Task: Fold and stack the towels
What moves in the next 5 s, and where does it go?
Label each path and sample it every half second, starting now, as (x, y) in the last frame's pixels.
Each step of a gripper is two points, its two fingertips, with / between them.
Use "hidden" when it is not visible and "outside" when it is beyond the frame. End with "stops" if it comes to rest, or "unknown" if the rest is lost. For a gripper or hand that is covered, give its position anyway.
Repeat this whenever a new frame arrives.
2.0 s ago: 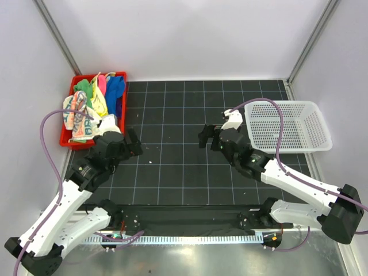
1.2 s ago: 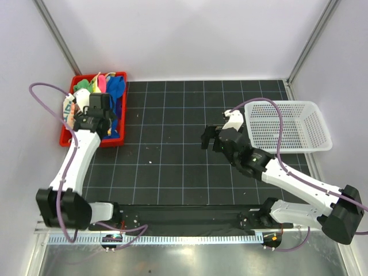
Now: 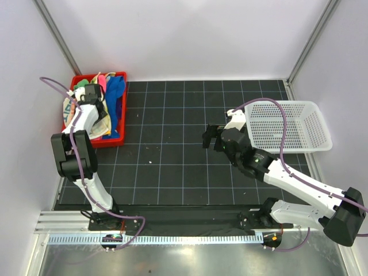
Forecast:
cream rabbit-print towel: (80, 117) (80, 116) (80, 111) (102, 108) (135, 124) (168, 152) (184, 166) stops
robot's left gripper: (92, 123)/(99, 118) (93, 119)/(93, 119) (93, 95)/(93, 95) (125, 76)/(125, 76) (180, 122)/(180, 122) (204, 164)/(208, 166) (150, 142)/(161, 138) (131, 141)/(141, 135) (130, 144)/(141, 138) stops
robot's right gripper: (203, 135)/(224, 135) (203, 135)/(224, 136) (203, 136)/(224, 136) (204, 136)/(225, 136) (216, 134)/(237, 136) (223, 133)/(244, 137) (182, 137)/(198, 133) (154, 144)/(165, 138) (153, 141)/(162, 136) (153, 139)/(160, 135) (156, 135)/(158, 135)

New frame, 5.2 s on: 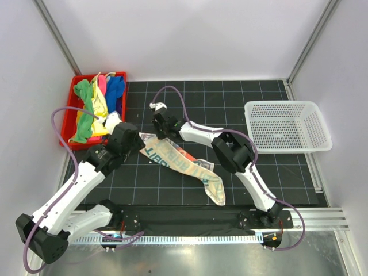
cream rabbit-print towel: (185, 164) (185, 161) (188, 157) (195, 153) (198, 152) (199, 151) (199, 151) (199, 151) (199, 151) (201, 150) (203, 147)
robot's left gripper: (131, 146)/(141, 140) (133, 144)/(143, 138) (135, 136)/(145, 129) (145, 132)/(156, 125) (158, 118)/(169, 114) (165, 118)/(174, 115) (167, 115)/(175, 114) (169, 115)/(172, 115) (170, 118)/(170, 118) (167, 113)/(168, 113) (164, 116)/(164, 116)
robot's right gripper: (158, 135)/(159, 134) (163, 124)/(164, 123) (177, 115)/(178, 115) (204, 109)/(205, 109) (213, 121)/(214, 121) (215, 113)/(216, 113) (214, 114)/(215, 114) (213, 114)/(214, 114) (213, 113)/(214, 113) (216, 97)/(217, 97) (212, 99)/(214, 99)

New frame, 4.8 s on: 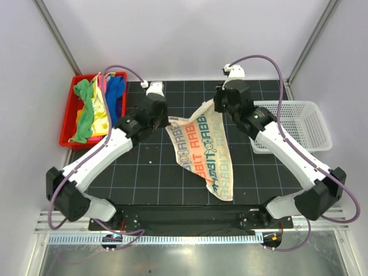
cream rabbit-print towel: (204, 149) (200, 143) (194, 140) (187, 136) (187, 137) (186, 137) (186, 136) (187, 134) (187, 139) (187, 146) (187, 152)
robot's left gripper: (167, 116)/(167, 116) (153, 114)/(153, 114) (143, 115)/(143, 115) (137, 110)/(137, 110) (139, 103)/(139, 103) (157, 87)/(157, 87) (160, 90)/(160, 90) (160, 84)/(160, 84) (160, 102)/(160, 102) (162, 117)/(162, 117) (161, 131)/(161, 131)
robot's right gripper: (214, 99)/(216, 99) (221, 96)/(222, 95) (225, 97)/(226, 96) (227, 94)/(228, 93) (220, 93)/(221, 93) (211, 86)/(212, 86) (208, 87)/(209, 87) (207, 81)/(208, 81) (209, 98)/(210, 98) (209, 113)/(210, 113) (206, 127)/(207, 127)

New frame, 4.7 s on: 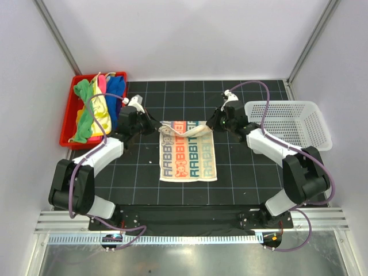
robot's left gripper: (161, 124)/(161, 124) (159, 133)/(159, 133) (161, 147)/(161, 147) (162, 154)/(162, 154) (159, 160)/(159, 160) (159, 161)/(159, 161) (156, 168)/(161, 167) (160, 163)/(165, 162) (159, 136)/(164, 135) (154, 136)/(160, 135) (155, 135)/(162, 134)
robot's right gripper: (208, 123)/(209, 123) (208, 130)/(209, 130) (210, 140)/(211, 140) (211, 149)/(213, 149) (211, 155)/(213, 155) (211, 156)/(212, 156) (209, 163)/(217, 163) (212, 163)/(219, 163) (205, 140)/(212, 140) (213, 138)/(219, 138) (212, 136)/(218, 136)

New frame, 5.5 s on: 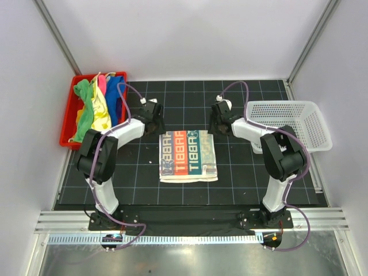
cream rabbit-print towel: (188, 156) (188, 156) (187, 155) (186, 152) (184, 145) (185, 147) stops
robot's left gripper: (158, 133)/(164, 132) (160, 133)/(165, 132) (162, 131)/(164, 131) (165, 126)/(165, 126) (163, 117)/(163, 117) (163, 127)/(163, 127) (164, 119)/(167, 119) (157, 123)/(163, 121) (160, 123)/(164, 122) (163, 128)/(166, 127) (157, 130)/(161, 128)
robot's right gripper: (209, 132)/(216, 133) (207, 131)/(214, 132) (208, 131)/(212, 131) (209, 129)/(210, 129) (209, 121)/(210, 121) (209, 131)/(210, 131) (208, 132)/(209, 132) (208, 132)/(208, 132) (207, 127)/(208, 127) (207, 133)/(208, 133) (206, 133)/(207, 133)

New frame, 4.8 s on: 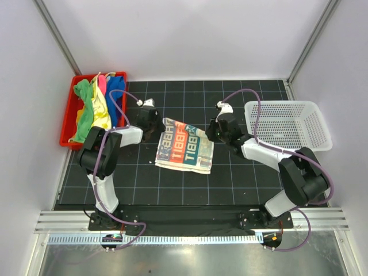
cream rabbit-print towel: (185, 147) (184, 150) (184, 153) (184, 154) (184, 154) (184, 154) (184, 154) (184, 155) (184, 156) stops
robot's left gripper: (161, 128)/(165, 127) (151, 128)/(155, 126) (150, 130)/(157, 126) (153, 140)/(160, 135) (156, 142)/(161, 138) (158, 141)/(160, 140) (160, 140)/(160, 140) (159, 136)/(159, 136) (160, 144)/(160, 144) (159, 148)/(159, 148) (158, 148)/(158, 148)
robot's right gripper: (206, 132)/(207, 132) (206, 138)/(207, 138) (204, 147)/(205, 147) (204, 149)/(205, 149) (204, 149)/(205, 149) (204, 149)/(205, 149) (206, 150)/(207, 150) (208, 149)/(209, 149) (209, 153)/(210, 153) (209, 155)/(210, 155) (209, 156)/(210, 156)

